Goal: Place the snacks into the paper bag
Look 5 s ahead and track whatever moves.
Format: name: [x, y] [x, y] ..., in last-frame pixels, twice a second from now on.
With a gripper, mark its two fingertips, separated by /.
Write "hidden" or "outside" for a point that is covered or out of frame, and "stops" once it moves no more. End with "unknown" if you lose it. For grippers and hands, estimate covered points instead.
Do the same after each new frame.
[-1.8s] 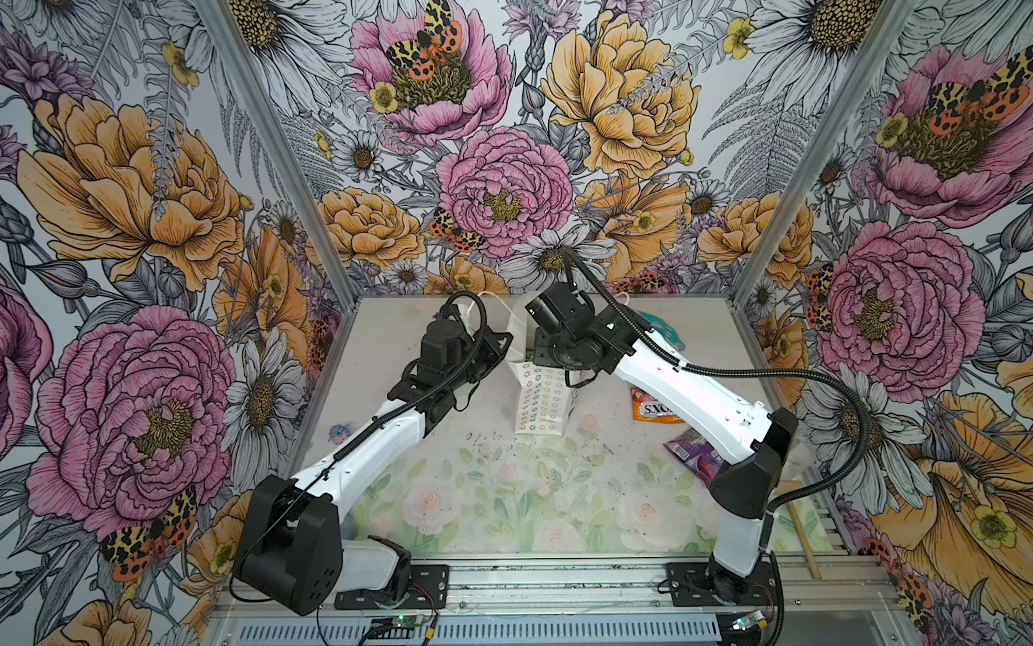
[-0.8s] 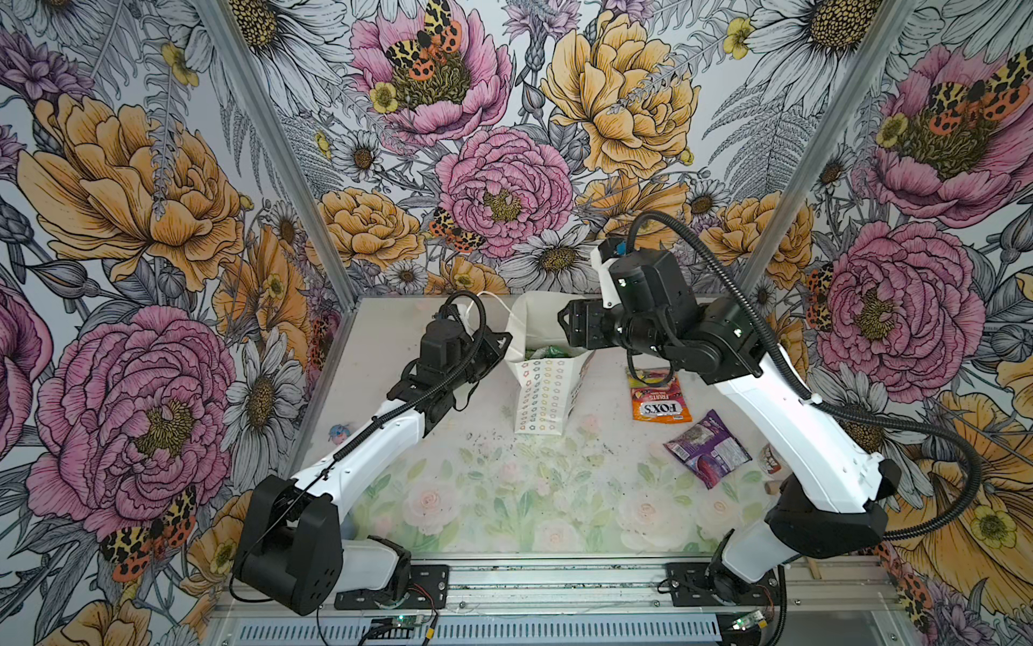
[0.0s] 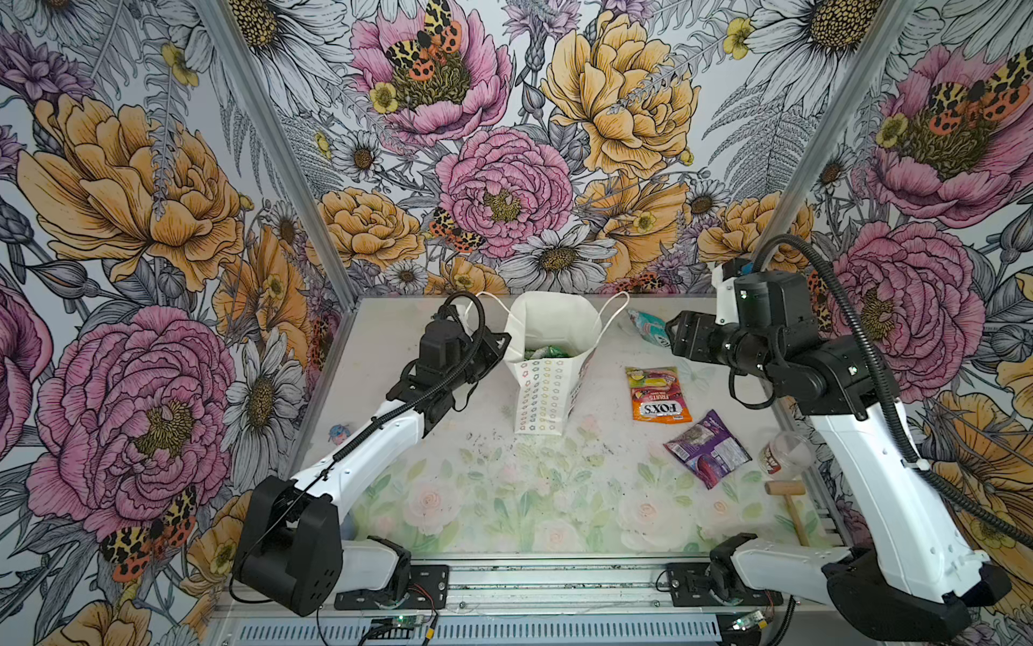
right gripper: [671, 349]/[665, 326] [692, 363]/[682, 344] [694, 377]/[680, 363] [698, 389]/[674, 375] [700, 397]/[671, 381] [699, 400]/[669, 383] [696, 400]/[666, 384] [690, 397]/[662, 383] [686, 396]/[659, 383] stops

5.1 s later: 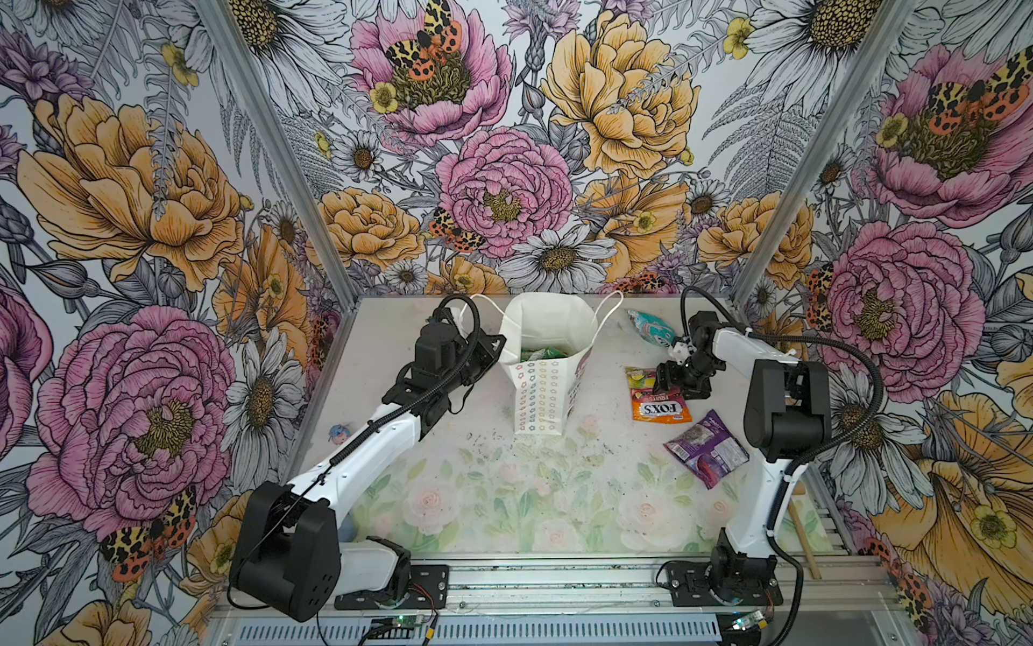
orange Fox's candy packet: [657, 396] [657, 394] [657, 392] [660, 384] [664, 360] [679, 323] [697, 296] [703, 259] [673, 247] [621, 252] [589, 271]
right gripper: [680, 397]/[655, 386] [674, 394]/[659, 387] [668, 392]/[662, 389] [668, 385]/[663, 381] [674, 362]/[669, 358] [690, 326]/[687, 322] [706, 300]/[705, 296] [711, 269]/[710, 264] [684, 259]/[682, 254] [629, 263]/[627, 258] [595, 280]/[594, 275]

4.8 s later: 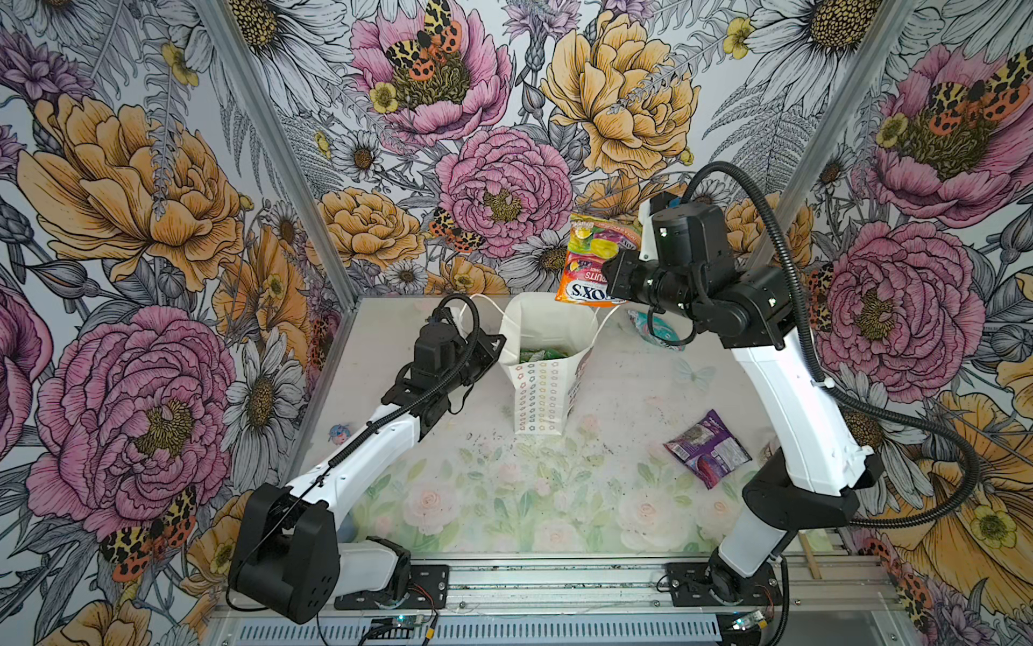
orange Fox's candy packet: [596, 262] [581, 282] [569, 301] [564, 315] [561, 322] [556, 330] [552, 338] stops
right gripper: [605, 271]/[604, 266] [584, 291]/[583, 285] [566, 308]/[566, 302] [559, 319]/[559, 313] [554, 325]/[554, 319] [545, 333]/[545, 327] [539, 341]/[539, 331] [539, 347]/[539, 326] [538, 349]/[538, 325] [537, 348]/[537, 322] [553, 349]/[551, 323]

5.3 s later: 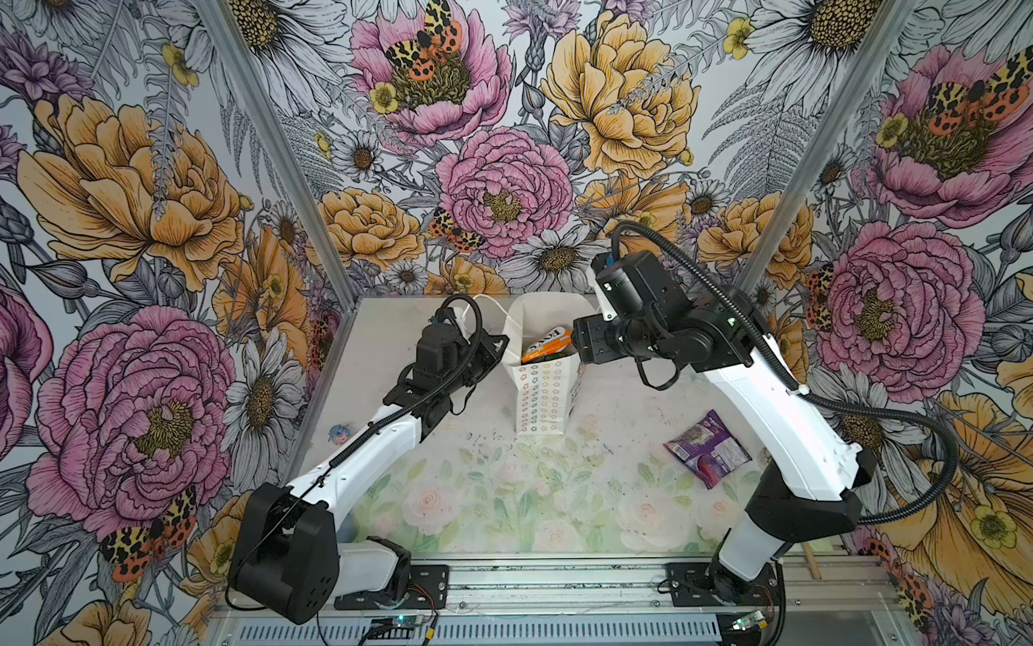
right gripper: [578, 355]/[573, 329] [639, 395]/[634, 370] [674, 434]/[666, 411] [688, 469]/[676, 449] [699, 486]/[683, 463] [712, 492]/[695, 462] [721, 491]/[703, 455] [719, 482]/[698, 446] [715, 477]/[694, 440] [712, 474]/[692, 439] [707, 468]/[687, 434]

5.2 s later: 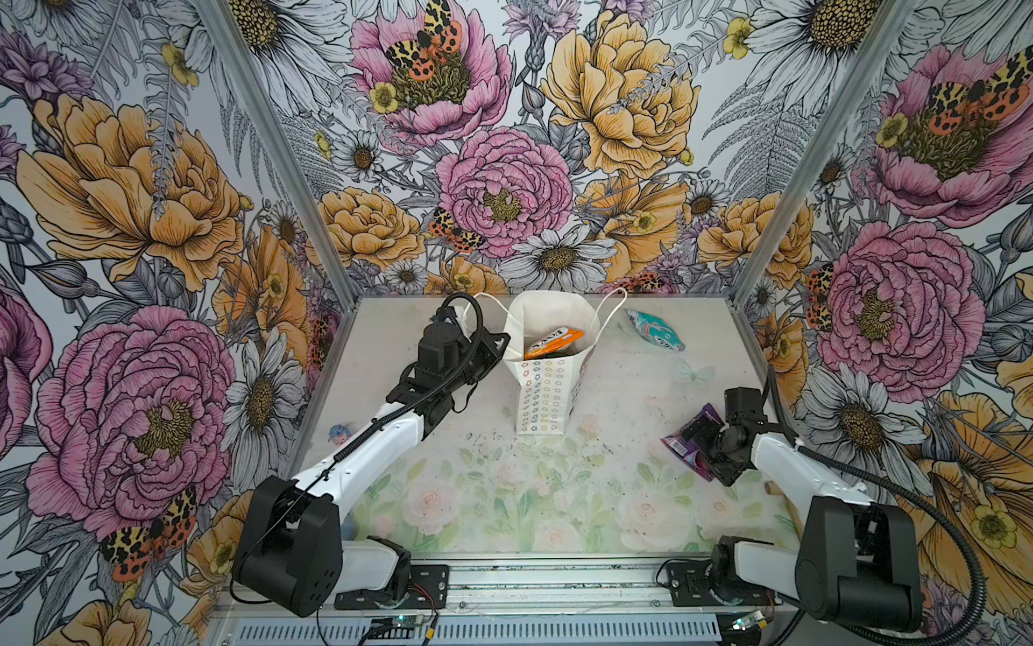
purple snack packet: [700, 443] [697, 436] [699, 433] [700, 430] [700, 418] [707, 384] [710, 347] [680, 303] [620, 263] [562, 270] [545, 293]
right gripper: [704, 464]/[684, 431] [699, 457]/[681, 428] [696, 449]/[686, 433] [694, 441]/[689, 434] [698, 431]/[694, 425] [705, 402]/[701, 397] [706, 370]/[703, 365] [676, 328]/[675, 323] [620, 288]/[618, 283] [569, 292]/[568, 287] [551, 311]/[550, 306]

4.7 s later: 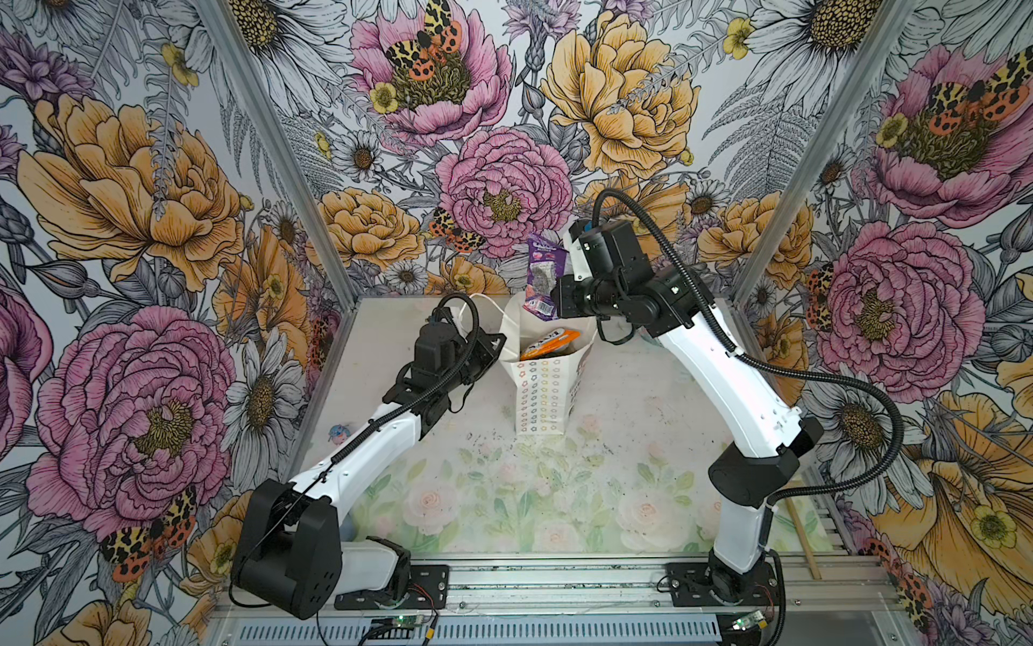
orange Fox's candy packet: [552, 346] [550, 347] [546, 353] [540, 358] [536, 360] stops
purple snack packet: [546, 279] [544, 302] [543, 317] [542, 329] [542, 338] [542, 347] [542, 349] [546, 351] stops
right gripper: [555, 300]/[554, 296] [549, 318]/[547, 313] [545, 333]/[543, 328] [541, 344]/[540, 339] [538, 352]/[537, 347] [534, 360]/[534, 354] [536, 366]/[534, 350] [536, 368]/[534, 344] [532, 354]/[529, 329] [560, 330]/[556, 306] [609, 311]/[606, 288]

